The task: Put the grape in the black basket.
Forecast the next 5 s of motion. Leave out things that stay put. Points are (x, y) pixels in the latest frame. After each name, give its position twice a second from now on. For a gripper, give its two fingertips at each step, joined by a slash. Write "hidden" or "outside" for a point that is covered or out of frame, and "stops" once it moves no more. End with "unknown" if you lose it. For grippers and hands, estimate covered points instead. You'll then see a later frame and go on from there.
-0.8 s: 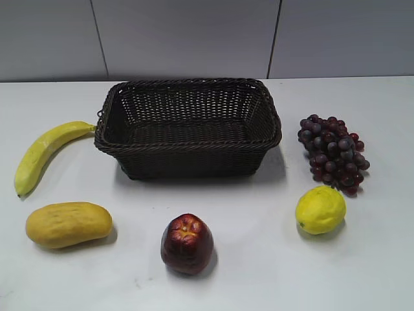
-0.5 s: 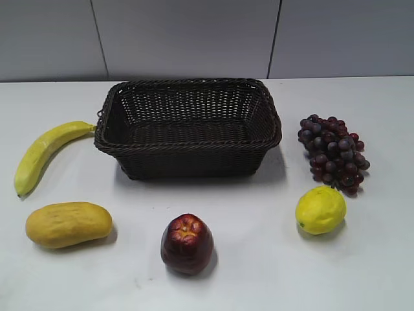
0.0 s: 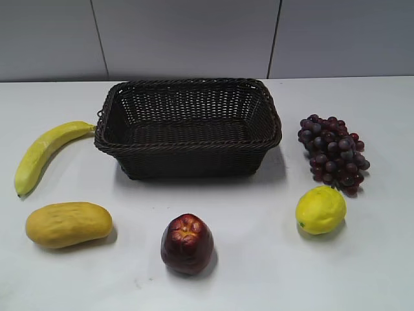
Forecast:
purple grape bunch: (334, 152) (334, 152) (334, 152) (334, 152) (334, 153) (331, 152) (306, 119) (273, 74) (240, 29) (224, 58) (204, 106)
robot's right gripper: outside outside outside (349, 103)/(393, 100) (311, 136)/(347, 131) (308, 154)/(336, 149) (316, 154)/(331, 151) (333, 80)/(348, 77) outside (219, 56)/(233, 50) (209, 105)/(222, 99)

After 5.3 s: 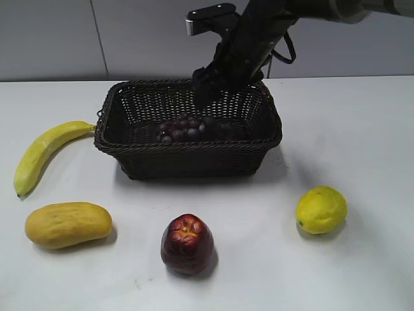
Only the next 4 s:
robot's right gripper: (201, 106)/(228, 94) (233, 33)/(267, 19) outside outside outside stops

